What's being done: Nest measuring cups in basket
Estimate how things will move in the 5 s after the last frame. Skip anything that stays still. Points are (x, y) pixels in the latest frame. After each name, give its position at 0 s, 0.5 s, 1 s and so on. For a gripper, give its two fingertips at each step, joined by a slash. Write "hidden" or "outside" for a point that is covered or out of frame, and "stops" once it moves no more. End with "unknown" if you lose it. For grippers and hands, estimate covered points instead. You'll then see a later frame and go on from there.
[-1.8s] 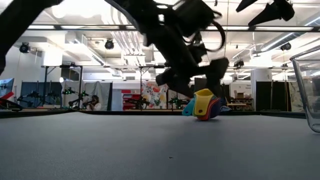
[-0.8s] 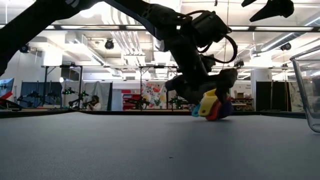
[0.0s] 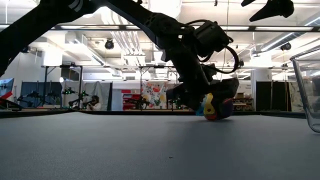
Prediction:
stack of colorful nested measuring cups: (217, 106) (225, 105) (206, 105) (199, 105) (199, 105) (199, 105) (199, 105) (205, 105) (208, 105) stops
robot's left gripper: (205, 113)/(221, 113) (211, 113)/(219, 113) (180, 106)/(187, 106) (183, 94)/(199, 93) (170, 63)/(182, 65) (162, 88)/(170, 85) (164, 99)/(171, 96) (197, 100)/(205, 96) (219, 82)/(227, 79) (176, 42)/(181, 35) (168, 41)/(172, 34)
robot's right gripper: (242, 8)/(249, 21) (242, 7)/(249, 20) (242, 6)/(249, 19) (244, 9)/(250, 20) (249, 28)/(254, 36) (246, 53)/(249, 53) (239, 65)/(239, 65) (238, 58)/(238, 58) (241, 50)/(241, 50) (240, 63)/(239, 64) (229, 80)/(228, 80)

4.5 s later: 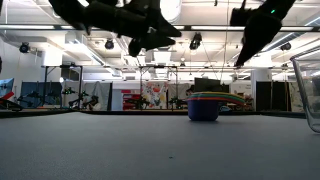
stack of colorful nested measuring cups: (209, 105) (209, 105) (209, 105) (209, 105) (209, 105) (209, 105) (209, 105) (209, 105) (209, 105) (215, 86) (240, 56)
robot's left gripper: (176, 42)/(181, 35) (168, 41)/(172, 34) (169, 42)/(173, 36) (169, 43)/(173, 37) (169, 44)/(174, 38) (169, 45)/(174, 40) (169, 48)/(173, 42) stops
robot's right gripper: (240, 63)/(239, 64) (229, 80)/(228, 80) (219, 76)/(219, 81) (226, 77)/(226, 81) (229, 78)/(229, 84) (236, 93)/(234, 96) (236, 107)/(231, 108) (234, 109)/(231, 108) (236, 110)/(234, 109) (241, 97)/(239, 97) (270, 60)/(267, 63)

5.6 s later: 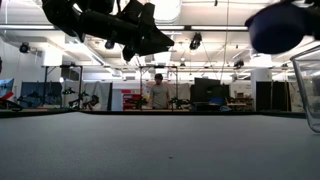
robot's left gripper: (168, 48)/(173, 43) (168, 49)/(173, 43) (168, 49)/(173, 43) (168, 48)/(173, 43) (168, 48)/(173, 43) (168, 48)/(173, 42) (168, 48)/(173, 43) (168, 48)/(173, 42) (168, 48)/(173, 43) (169, 47)/(173, 42) (169, 34)/(170, 33)

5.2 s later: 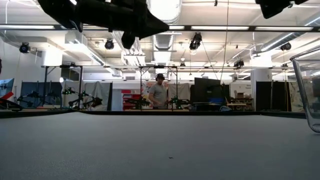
robot's left gripper: (168, 29)/(168, 28) (151, 16)/(151, 16) (128, 21)/(128, 21) (106, 37)/(106, 37) (97, 36)/(97, 36) (83, 48)/(83, 48) stops
robot's right gripper: (257, 1)/(257, 1) (265, 7)/(265, 7) (270, 22)/(270, 22) (272, 42)/(272, 42) (274, 43)/(274, 43) (273, 45)/(273, 45) (268, 54)/(268, 54) stops

